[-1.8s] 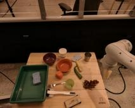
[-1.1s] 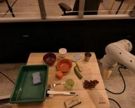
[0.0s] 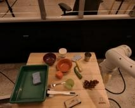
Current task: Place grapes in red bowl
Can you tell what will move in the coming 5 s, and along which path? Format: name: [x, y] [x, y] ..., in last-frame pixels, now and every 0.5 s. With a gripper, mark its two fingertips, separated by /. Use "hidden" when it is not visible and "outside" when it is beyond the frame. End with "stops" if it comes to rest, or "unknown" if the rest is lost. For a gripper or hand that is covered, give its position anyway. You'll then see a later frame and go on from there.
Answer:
robot's right gripper: [105, 82]/[101, 67] [104, 86]/[99, 70] [103, 89]/[98, 73] [101, 91]/[96, 76] [100, 93]/[94, 78] [99, 93]/[93, 78] [98, 93]/[92, 78] [98, 93]/[91, 78] stops

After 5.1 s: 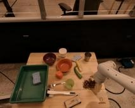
bunch of dark red grapes: [90, 84] [90, 84] [90, 84] [92, 84] [92, 80] [91, 76] [90, 74] [88, 71] [86, 68] [84, 67] [82, 65]
robot's right gripper: [97, 92]/[91, 79] [96, 90]/[92, 81] [95, 86]/[94, 84] [96, 83]/[95, 82] [96, 79]/[95, 78] [94, 75]/[94, 74] [93, 72]/[93, 71] [91, 70]/[90, 69] [88, 67]/[88, 66] [86, 65]/[86, 64] [85, 64]/[84, 63]

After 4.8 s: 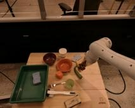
bunch of dark red grapes: [82, 66] [81, 65] [80, 64] [79, 63] [77, 62] [77, 62] [76, 62] [76, 62] stops
robot's right gripper: [85, 64]/[85, 63] [83, 63]/[83, 62] [83, 62]/[82, 61] [81, 61]/[81, 60] [80, 61]/[79, 60] [79, 60]/[78, 60] [78, 60]/[78, 60] [78, 60]/[77, 60] [77, 60]/[77, 60] stops

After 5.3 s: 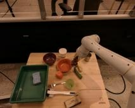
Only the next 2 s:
bunch of dark red grapes: [75, 61] [74, 61] [74, 60] [72, 59] [72, 59]
robot's right gripper: [76, 60]/[76, 59] [75, 59]/[75, 59] [75, 59]/[74, 58] [74, 59]/[73, 58] [73, 59]/[72, 58]

